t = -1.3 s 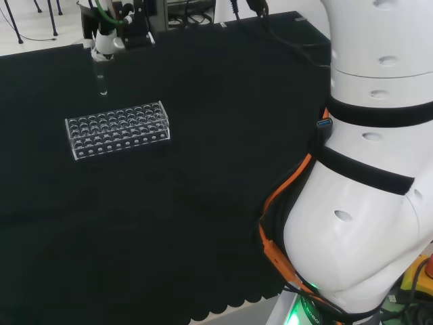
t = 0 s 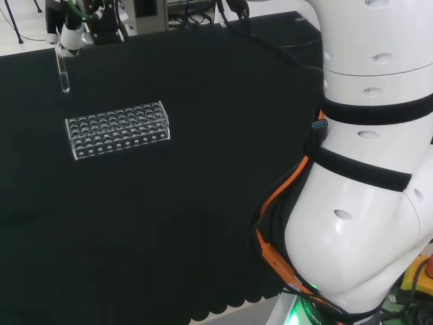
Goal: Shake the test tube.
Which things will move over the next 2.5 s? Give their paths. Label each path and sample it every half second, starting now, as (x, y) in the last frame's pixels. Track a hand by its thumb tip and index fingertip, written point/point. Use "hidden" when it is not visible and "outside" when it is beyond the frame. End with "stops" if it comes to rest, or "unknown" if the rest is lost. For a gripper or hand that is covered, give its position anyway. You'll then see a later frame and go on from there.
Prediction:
clear glass test tube: (62, 66) (116, 68) (145, 62) (102, 68) (81, 75) (117, 73)
robot hand: (66, 51)/(59, 47) (114, 55)/(108, 50) (144, 50)/(138, 45) (103, 54)/(97, 49) (83, 60)/(76, 56) (116, 60)/(110, 55)

